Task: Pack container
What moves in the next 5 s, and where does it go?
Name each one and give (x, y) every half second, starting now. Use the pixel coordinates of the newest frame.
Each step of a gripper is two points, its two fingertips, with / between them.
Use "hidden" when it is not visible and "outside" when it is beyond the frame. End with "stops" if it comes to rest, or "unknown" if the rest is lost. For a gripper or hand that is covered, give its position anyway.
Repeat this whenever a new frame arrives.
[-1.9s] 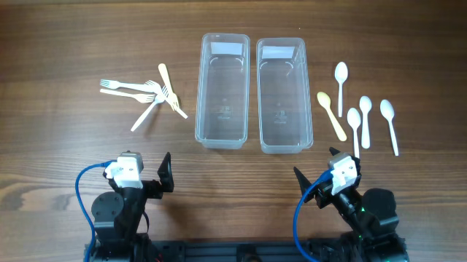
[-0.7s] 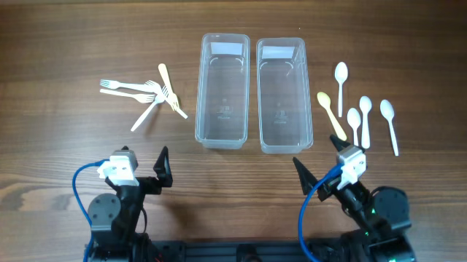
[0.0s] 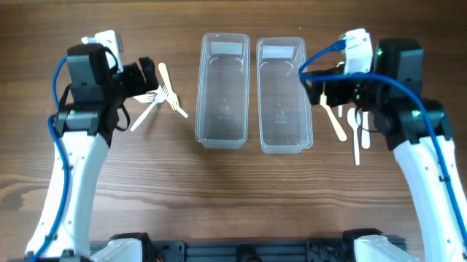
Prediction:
yellow plastic spoon: (331, 116) (331, 116) (331, 116) (331, 116) (331, 116) (331, 116) (329, 97) (298, 79) (279, 101) (276, 102) (274, 103)
robot's left gripper: (114, 71)/(152, 64) (112, 57)/(150, 51) (114, 64)/(151, 57) (114, 64)/(152, 57) (114, 66)/(152, 59) (114, 66)/(152, 59) (114, 66)/(152, 59) (114, 66)/(152, 59) (114, 66)/(152, 59) (114, 67)/(152, 60) (117, 73)/(154, 66)
robot's right gripper: (303, 76)/(338, 68) (332, 88)/(366, 89) (324, 111)/(349, 110) (321, 118)/(340, 116) (327, 119)/(337, 117) (331, 124)/(332, 124) (339, 94)/(341, 94) (288, 86)/(291, 87) (273, 98)/(288, 99) (332, 70)/(352, 76) (341, 84)/(356, 91)

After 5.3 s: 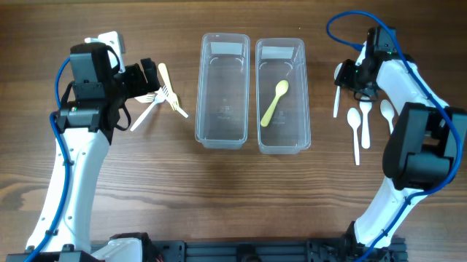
white plastic spoon: (338, 89) (339, 89) (341, 91) (347, 86) (320, 71) (287, 92) (278, 109) stops
robot's right gripper: (338, 79)/(352, 86) (337, 85)/(345, 88) (340, 91)/(348, 92) (345, 94)/(346, 94) (332, 53)/(333, 53) (273, 90)/(277, 91) (323, 61)/(341, 63) (361, 108)/(376, 112) (363, 118)/(374, 120) (352, 138)/(363, 140) (350, 134)/(359, 137)

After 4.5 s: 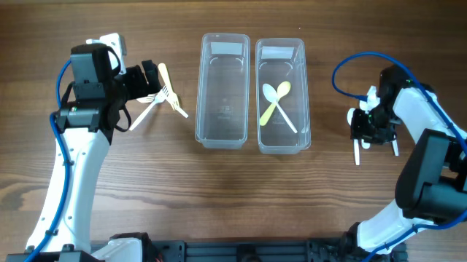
white plastic spoon: (355, 135) (355, 131) (355, 127) (301, 86) (290, 92) (293, 106) stops
white wide-handled spoon: (366, 122) (367, 122) (368, 122) (368, 122) (368, 122) (368, 122) (368, 122) (367, 121) (365, 118) (363, 115) (346, 82)
robot's right gripper: (352, 138)/(363, 140) (350, 134)/(359, 137) (354, 126)/(356, 127) (293, 77)/(295, 77) (287, 81)/(299, 81) (363, 98)/(382, 101) (360, 117)/(376, 120) (358, 126)/(370, 128) (358, 127)/(368, 129) (362, 127)/(365, 127) (353, 85)/(356, 85)

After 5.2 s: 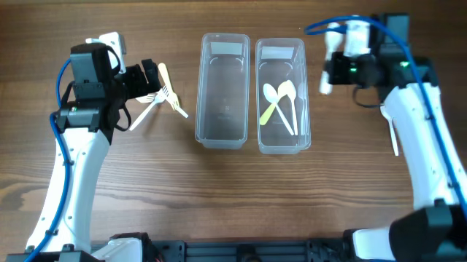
white wide-handled spoon: (330, 58) (266, 101) stops
robot's right gripper: (324, 65)/(328, 65) (270, 94)/(277, 94) (387, 62)/(412, 66) (398, 111)/(420, 114) (384, 123)/(398, 125) (395, 127)/(398, 127) (389, 103)/(389, 103) (402, 106)/(418, 111) (388, 123)/(400, 127) (387, 126)/(395, 129) (390, 125)/(392, 126)

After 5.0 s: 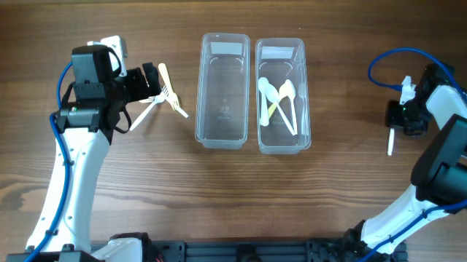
white plastic spoon: (393, 127) (385, 115) (307, 74) (263, 104) stops
white plastic fork: (150, 108) (150, 108) (150, 108) (150, 108) (150, 108) (150, 108) (150, 108) (150, 108) (152, 108) (144, 101) (187, 85)
white plastic fork: (166, 99) (166, 99) (166, 99) (166, 99) (166, 99) (166, 99) (166, 99) (166, 99) (167, 98) (169, 93) (188, 92)
cream plastic fork: (128, 95) (128, 95) (128, 95) hidden (128, 95) (128, 95) hidden (128, 95) (125, 93) (118, 90) (118, 90)
robot's left gripper: (119, 79)/(156, 71) (119, 79)/(156, 71) (119, 79)/(156, 71) (121, 87)/(157, 80) (124, 88)/(156, 79) (134, 89)/(157, 88) (137, 103)/(157, 108) (140, 109)/(153, 113) (150, 112)/(152, 113) (142, 102)/(143, 103) (157, 84)/(157, 84)
robot's right gripper: (390, 125)/(392, 126) (384, 111)/(384, 111) (304, 73)/(304, 73) (276, 84)/(291, 83) (369, 59)/(398, 70) (367, 65)/(395, 77) stops

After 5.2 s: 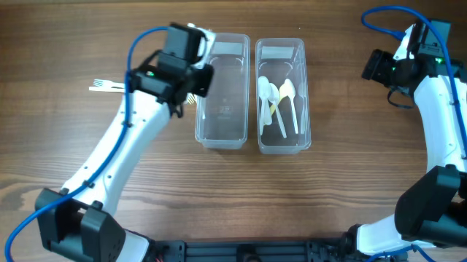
white plastic fork: (204, 79) (215, 93) stops
robot's left gripper: (199, 69)/(199, 69) (208, 80)/(227, 84) (158, 64)/(174, 57) (165, 78)/(175, 68) (166, 83)/(174, 73) (164, 92)/(174, 82) (170, 81)/(179, 72) (165, 92)/(175, 82) (165, 84)/(180, 73) (169, 86)/(187, 72) (161, 104)/(176, 93)
robot's right gripper: (367, 67)/(394, 79) (366, 67)/(394, 79) (364, 70)/(391, 81) (362, 69)/(388, 81) (362, 71)/(387, 82) (361, 73)/(384, 83) (360, 73)/(384, 83) (360, 73)/(383, 83) (359, 73)/(382, 84) stops

